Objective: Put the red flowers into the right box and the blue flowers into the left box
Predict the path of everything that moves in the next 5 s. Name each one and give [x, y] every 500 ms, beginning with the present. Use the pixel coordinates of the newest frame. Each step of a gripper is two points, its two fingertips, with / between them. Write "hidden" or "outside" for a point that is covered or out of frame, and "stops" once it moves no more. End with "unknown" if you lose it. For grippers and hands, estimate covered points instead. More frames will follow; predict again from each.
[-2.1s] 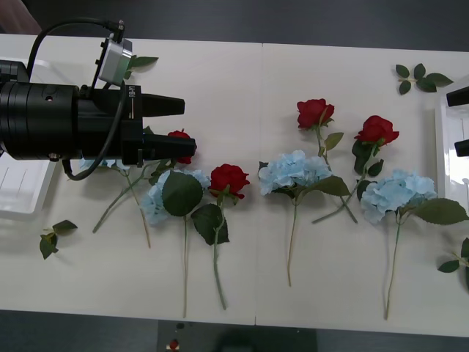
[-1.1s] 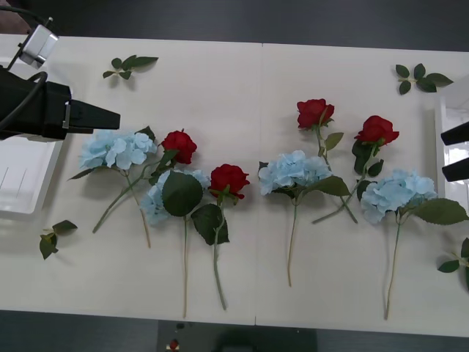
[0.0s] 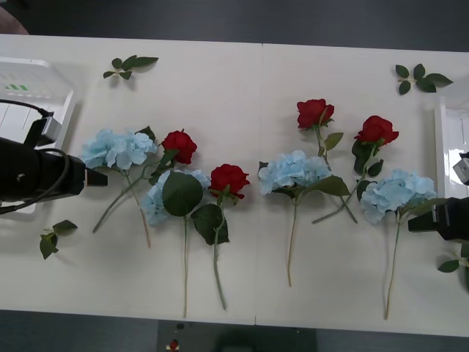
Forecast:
blue hydrangea: [122, 166] [122, 166] [122, 166] [125, 164] [122, 164] [116, 148] [80, 127] [40, 109] [1, 92] [1, 108] [4, 133]
blue hydrangea: [405, 216] [405, 216] [405, 216] [402, 216] [402, 216] [402, 216] [406, 200] [412, 180] [418, 160] [392, 109] [372, 45]
robot's left gripper: [103, 181]/[65, 189] [119, 173]/[83, 183] [132, 172]/[97, 181] [143, 167]/[109, 176] [131, 170]/[119, 173] [116, 153]/[115, 153] [87, 126]/[87, 126] [25, 97]/[24, 97] outside outside outside
robot's right gripper: [413, 227]/[456, 236] [397, 235]/[439, 248] [384, 240]/[425, 253] [378, 236]/[416, 245] [374, 238]/[412, 246] [376, 240]/[411, 247] [386, 245]/[387, 246] [389, 245]/[389, 245] [408, 197]/[409, 197] [373, 161]/[373, 161] [349, 105]/[349, 105]

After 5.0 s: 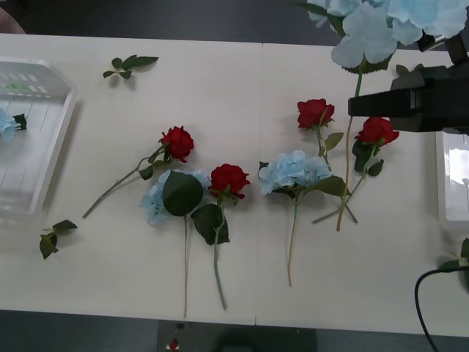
blue hydrangea: [372, 45] [311, 22] [254, 11] [250, 9] [248, 7] [248, 7] [246, 7] hidden hidden hidden hidden
robot's left gripper: outside [26, 58]/outside [119, 75]/[102, 99] [189, 110]/[169, 120] [262, 125]/[236, 123] [248, 124]/[248, 124] [248, 124]/[247, 124] [216, 111]/[216, 111] [25, 91]/[25, 91] outside outside
robot's right gripper: [349, 105]/[349, 105] [295, 66]/[295, 66] [242, 37]/[242, 37] [235, 30]/[235, 30] [235, 30]/[235, 30] [235, 30]/[235, 30] [235, 28]/[235, 32] [235, 24]/[235, 34] [239, 28]/[242, 35] [277, 39]/[293, 54] [333, 95]/[367, 114]

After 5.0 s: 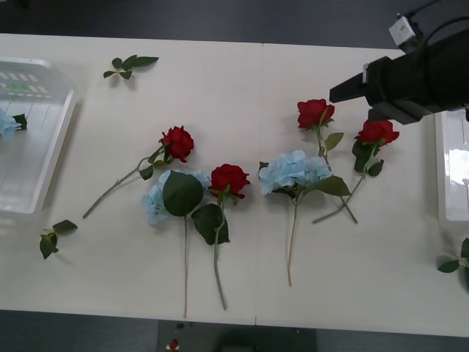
blue hydrangea: hidden [18, 130] [37, 135] stops
red rose: [155, 158] [155, 158] [155, 158] [155, 158] [155, 158] [155, 158] [155, 158] [156, 158] [156, 158] [157, 158] [156, 142]
red rose: [367, 155] [367, 155] [367, 155] [367, 155] [367, 155] [375, 146] [393, 126] hidden hidden hidden hidden
red rose: [322, 140] [322, 140] [322, 140] [322, 140] [322, 140] [324, 137] [326, 130] [328, 130] [330, 135] [331, 140] [331, 141]
robot's left gripper: outside outside outside outside [52, 127]/[10, 134] [122, 145]/[81, 134] [143, 165]/[107, 147] [164, 163]/[134, 145] [162, 172]/[139, 158] [161, 172]/[143, 162] [151, 166]/[151, 166]
robot's right gripper: [333, 95]/[367, 114] [383, 131]/[423, 151] [382, 154]/[424, 168] [355, 154]/[393, 167] [349, 160]/[387, 172] [362, 167]/[372, 170] [372, 153]/[372, 153] outside outside outside outside

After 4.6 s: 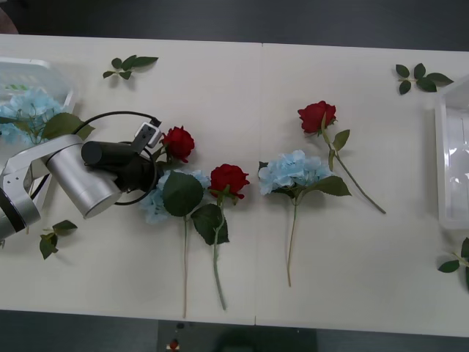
red rose: [157, 158] [155, 138] [154, 119] [196, 58] [266, 33] [304, 32] [305, 29] [305, 29] [304, 29] [312, 30] [361, 31]
robot's left gripper: [158, 171]/[145, 163] [151, 166]/[150, 166] [145, 131]/[144, 131] [184, 70]/[184, 70] [275, 21]/[274, 21] [307, 23]/[306, 24] [306, 23]/[306, 24] [306, 23]/[305, 24] [305, 23]/[305, 24] outside/[291, 46] outside/[289, 50]
robot's right gripper: outside outside outside [462, 131]/outside [418, 129]/[405, 128] [379, 102]/[354, 106] [337, 91]/[321, 98] [314, 92]/[312, 95] [308, 95]/[308, 95] [309, 95]/[309, 95] [369, 89]/[369, 89]

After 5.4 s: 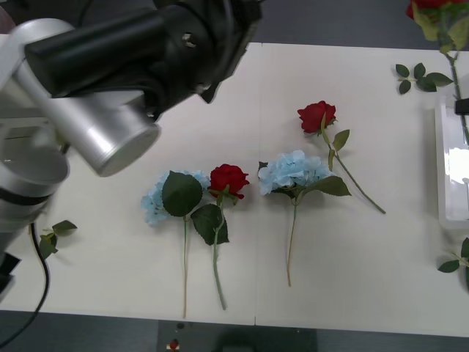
blue hydrangea: [184, 215] [184, 215] [184, 215] [184, 215] [184, 215] [184, 215] [184, 213] [184, 211] [149, 192] [61, 146] [6, 134]
red rose: [449, 40] hidden hidden [467, 128] [467, 128] [467, 128] hidden hidden hidden hidden [467, 128]
robot's left gripper: outside/[240, 41] [174, 94]/[140, 113] [136, 205]/[94, 205] [158, 222]/[115, 222] [176, 239]/[135, 235] [187, 234]/[148, 226] [204, 226]/[171, 219] [188, 223]/[187, 222] [179, 212]/[179, 212] [59, 140]/[58, 140] outside
robot's right gripper: [460, 108]/[460, 108] outside outside outside [463, 129]/outside [373, 128]/[408, 112] [346, 151]/[377, 134] [330, 156]/[359, 137] [334, 160]/[362, 142] [325, 169]/[353, 151] [330, 169]/[347, 158]

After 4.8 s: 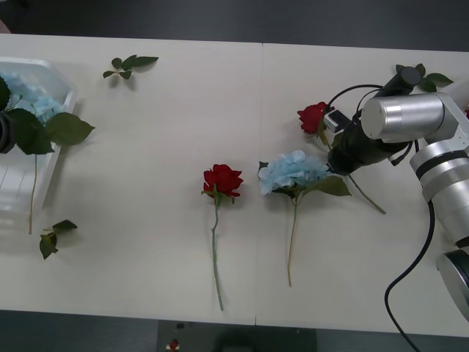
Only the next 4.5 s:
blue hydrangea: [9, 119] [2, 158] [3, 163] [4, 167] [4, 172] [5, 170] stops
red rose: [219, 208] [219, 208] [219, 208] [219, 208] [219, 208] [219, 208] [219, 208] [219, 208] [219, 208] [217, 196]
robot's left gripper: outside outside outside [1, 136]/outside [96, 165]/[58, 159] [189, 198]/[148, 188] [225, 219]/[186, 206] [239, 220]/[202, 207] [228, 216]/[214, 211] [211, 210]/[210, 210]
robot's right gripper: [326, 171]/[353, 154] [336, 166]/[339, 164] [347, 146]/[347, 146] [442, 110]/[442, 110] outside outside outside outside outside outside

